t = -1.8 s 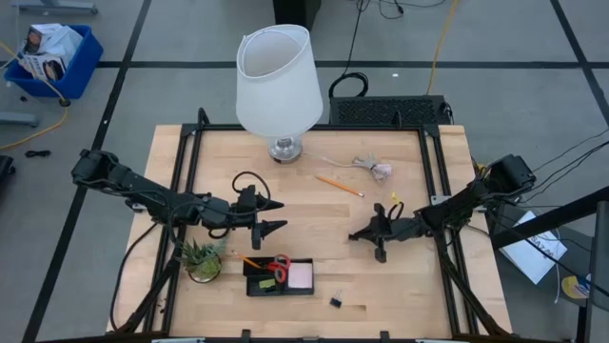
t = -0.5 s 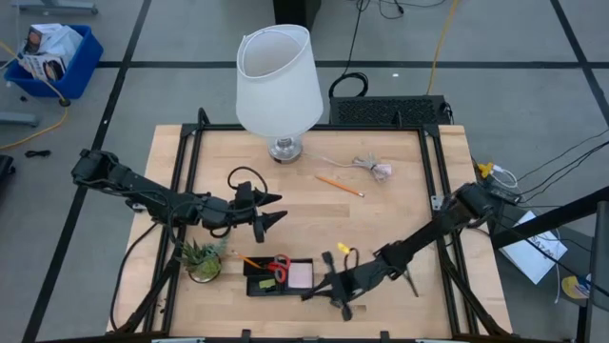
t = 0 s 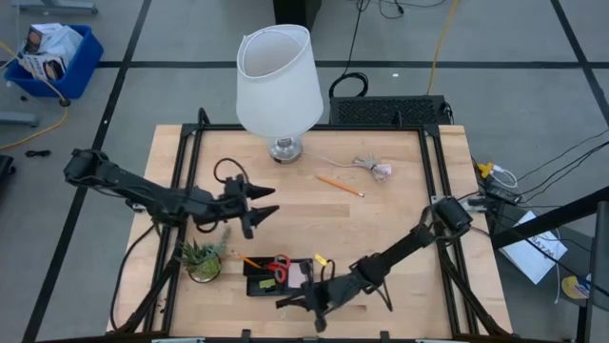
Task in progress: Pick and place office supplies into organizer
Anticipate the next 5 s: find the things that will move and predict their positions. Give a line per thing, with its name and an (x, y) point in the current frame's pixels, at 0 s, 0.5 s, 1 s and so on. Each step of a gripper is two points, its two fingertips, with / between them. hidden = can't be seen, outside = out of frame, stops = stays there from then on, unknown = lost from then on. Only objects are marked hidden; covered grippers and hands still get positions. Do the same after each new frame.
black binder clip: (280, 306) (273, 294) (268, 290) stops
robot's left gripper: (276, 191)/(280, 207) (266, 186)/(269, 203) (267, 189)/(269, 206) (266, 196)/(268, 214) stops
robot's right gripper: (283, 303)/(283, 303) (277, 292)/(277, 292) (273, 289)/(273, 289) (271, 277)/(271, 277) (272, 282)/(272, 282) (285, 292)/(285, 287) (321, 275)/(325, 261) (345, 220)/(349, 208) (356, 199)/(360, 190) (356, 196)/(361, 187) (356, 197)/(359, 192)

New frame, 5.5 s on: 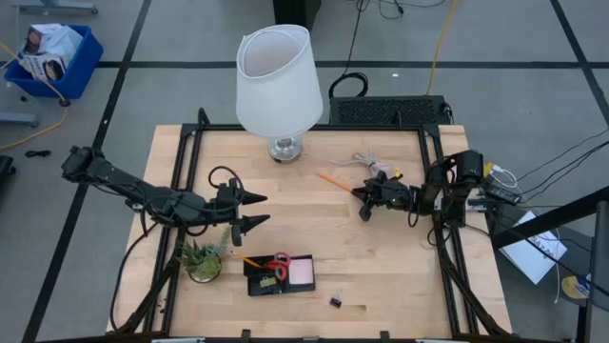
orange pencil: (339, 184) (336, 205) (335, 214) (333, 217) (325, 215) (317, 213) (316, 213) (315, 214) (312, 224) (299, 252) (272, 277)
robot's left gripper: (268, 198)/(271, 216) (268, 199)/(271, 216) (268, 201)/(271, 218) (272, 207)/(274, 224) (288, 203)/(290, 219) (294, 201)/(296, 216) (296, 202)/(297, 212) (296, 207)/(296, 208) (296, 217)/(296, 218) (288, 235)/(287, 236) (254, 263)/(253, 265)
robot's right gripper: (356, 198)/(356, 197) (346, 207)/(347, 207) (346, 215)/(346, 214) (345, 221)/(345, 220) (332, 222)/(332, 221) (331, 219)/(331, 219) (330, 220)/(330, 219) (330, 220)/(330, 219) (330, 229)/(330, 223) (335, 249)/(333, 241) (335, 249)/(333, 242)

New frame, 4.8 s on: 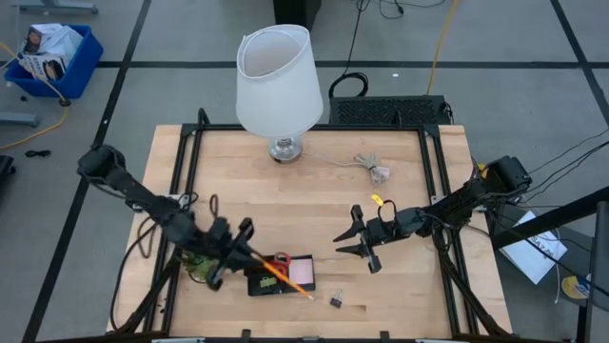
orange pencil: (283, 276) (255, 278) (241, 273) (249, 263) (253, 263) (258, 264) (259, 270) stops
robot's left gripper: (266, 260)/(265, 262) (236, 269)/(236, 271) (227, 269)/(227, 271) (240, 253)/(240, 255) (243, 256)/(243, 257) (253, 257)/(254, 260) (261, 246)/(262, 258) (276, 225)/(281, 252) (278, 211)/(288, 238) (279, 218)/(287, 244) (278, 223)/(285, 250)
robot's right gripper: (335, 250)/(333, 242) (335, 244)/(333, 237) (336, 232)/(335, 226) (336, 232)/(335, 226) (336, 232)/(335, 226) (336, 233)/(335, 226) (336, 235)/(335, 228) (344, 280)/(341, 265) (339, 309)/(337, 296) (330, 321)/(330, 307) (329, 309)/(331, 298)

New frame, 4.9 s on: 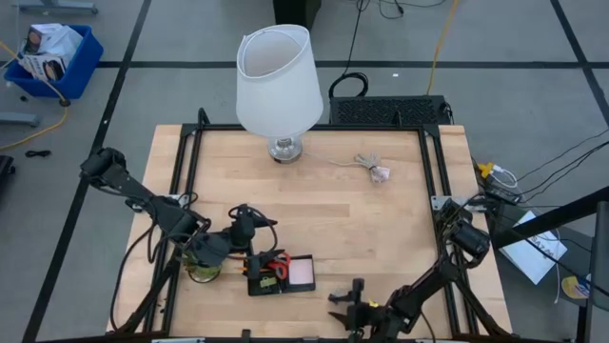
black binder clip: (335, 299) (331, 302) (327, 305) (324, 312) (315, 320) (298, 326) stops
robot's left gripper: (278, 223)/(285, 250) (278, 223)/(285, 250) (278, 226)/(284, 253) (278, 226)/(284, 253) (278, 226)/(284, 254) (278, 226)/(284, 254) (273, 232)/(275, 261) stops
robot's right gripper: (329, 313)/(330, 301) (327, 303)/(328, 297) (325, 312)/(325, 311) (321, 314)/(321, 314) (313, 322)/(313, 322) (293, 320)/(293, 320) (295, 316)/(295, 316) (302, 333)/(298, 318) (303, 333)/(297, 316) (302, 336)/(295, 321) (309, 322)/(302, 308)

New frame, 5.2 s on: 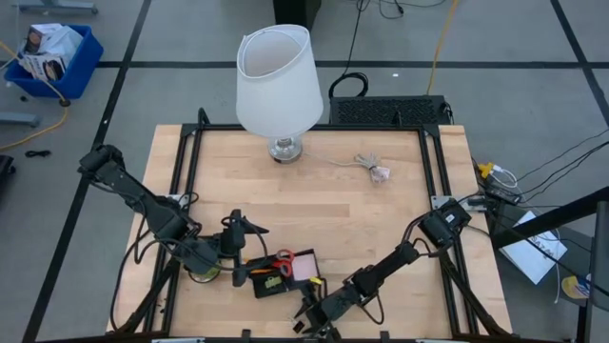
robot's left gripper: (269, 232)/(273, 261) (269, 232)/(273, 261) (269, 233)/(272, 262) (269, 233)/(272, 262) (269, 232)/(273, 261) (269, 232)/(272, 261) (268, 235)/(272, 263) (269, 227)/(274, 255) (278, 246)/(276, 275) (290, 279)/(276, 307) (302, 304)/(280, 320)
robot's right gripper: (304, 323)/(298, 310) (299, 317)/(297, 313) (294, 320)/(294, 320) (295, 328)/(294, 327) (296, 335)/(289, 320) (290, 327)/(286, 315) (324, 329)/(321, 318) (373, 251)/(371, 245) (394, 219)/(392, 213) (405, 168)/(407, 164) (397, 176)/(400, 172)

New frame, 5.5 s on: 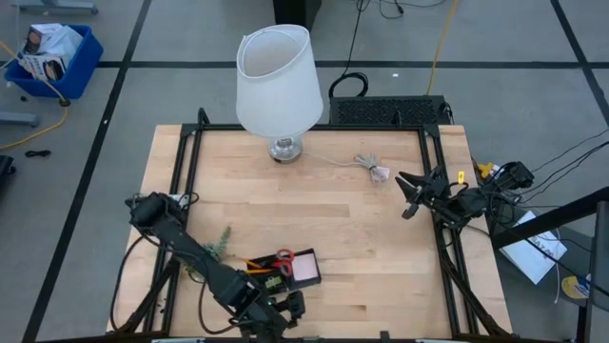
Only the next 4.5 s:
robot's left gripper: (301, 316)/(277, 326) (308, 319)/(283, 326) (306, 323)/(282, 331) (304, 321)/(282, 328) (297, 322)/(285, 326) (297, 322)/(287, 326) (296, 323)/(287, 326) (292, 322)/(282, 326) (275, 307)/(265, 312) (272, 290)/(263, 294)

